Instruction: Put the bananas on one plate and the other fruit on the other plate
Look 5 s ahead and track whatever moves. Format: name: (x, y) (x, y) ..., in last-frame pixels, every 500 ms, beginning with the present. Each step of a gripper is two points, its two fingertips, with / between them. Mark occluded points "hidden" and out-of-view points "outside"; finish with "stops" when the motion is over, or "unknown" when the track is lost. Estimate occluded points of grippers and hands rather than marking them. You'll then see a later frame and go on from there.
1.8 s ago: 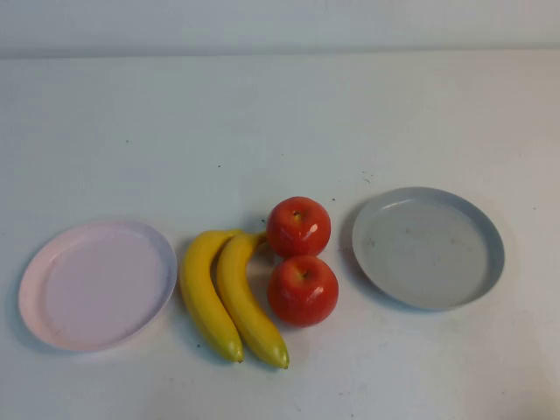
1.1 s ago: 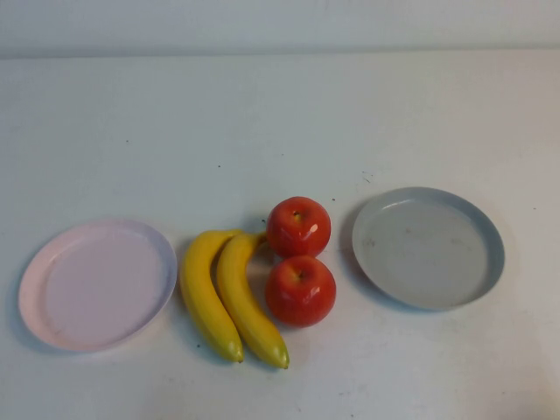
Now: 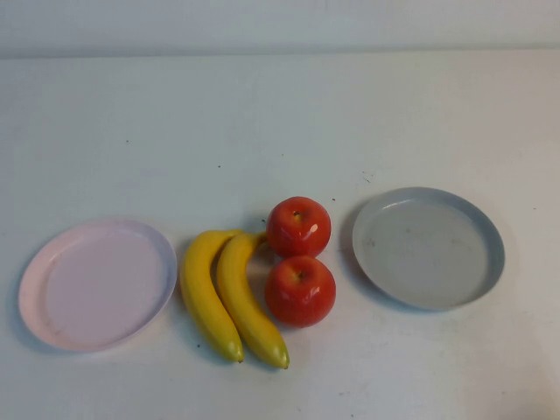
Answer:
red apple: (300, 291) (300, 291) (300, 291) (300, 291) (300, 291) (299, 292) (298, 293) (280, 282) (149, 227) (125, 243) (130, 244)
robot's left gripper: outside (18, 320)/(19, 320) (118, 248)/(118, 248) (247, 249)/(247, 249) (263, 248)/(306, 278) (278, 257)/(329, 285) (280, 262)/(330, 289) (267, 253)/(310, 279) (133, 198)/(180, 219) (98, 223)/(152, 246) (182, 189)/(233, 214)

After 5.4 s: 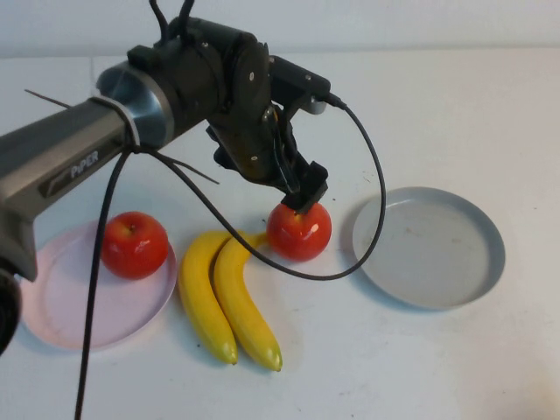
red apple: (298, 228) (300, 228) (297, 223) (280, 224) (198, 230) (115, 235) (87, 256) (72, 280) (58, 304) (55, 298) (56, 298)
robot's left gripper: (263, 176)/(308, 205) (281, 188)/(321, 218) (287, 197)/(325, 228) (289, 199)/(322, 226) (258, 168)/(295, 198) (98, 177)/(152, 196) (37, 255)/(91, 266) (41, 255)/(101, 268) outside outside outside

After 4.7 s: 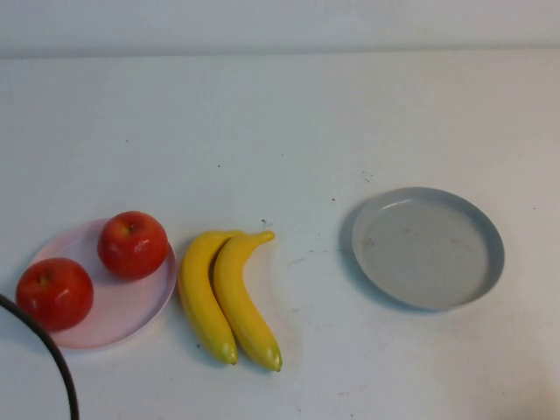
robot's right gripper: outside outside outside outside outside outside outside outside (493, 318)/(493, 318) (267, 291)/(286, 281) (216, 288)/(244, 272)

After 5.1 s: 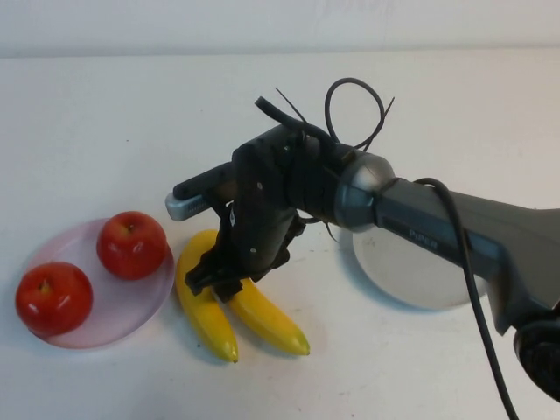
yellow banana: (248, 297) (273, 285) (422, 220) (442, 235) (437, 242) stops
yellow banana: (200, 293) (200, 292) (200, 292) (200, 292) (200, 292) (200, 292) (201, 292) (205, 291) (280, 220) (386, 207) (390, 235)
robot's right gripper: (223, 292)/(249, 277) (248, 293)/(271, 280) (392, 219)/(418, 212) (415, 231)/(440, 226) (415, 233)/(455, 225) (272, 273)/(309, 251) (186, 306)/(220, 279) (199, 325)/(228, 302) (273, 255)/(298, 242) (372, 234)/(398, 227) (374, 257)/(407, 248)

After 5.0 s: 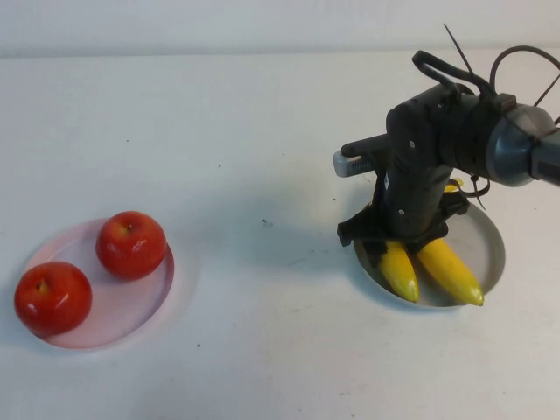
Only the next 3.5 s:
robot's right gripper: (374, 257)/(407, 248) (410, 237)/(419, 234) (465, 163)/(465, 163) (479, 174)/(479, 173) outside outside outside outside

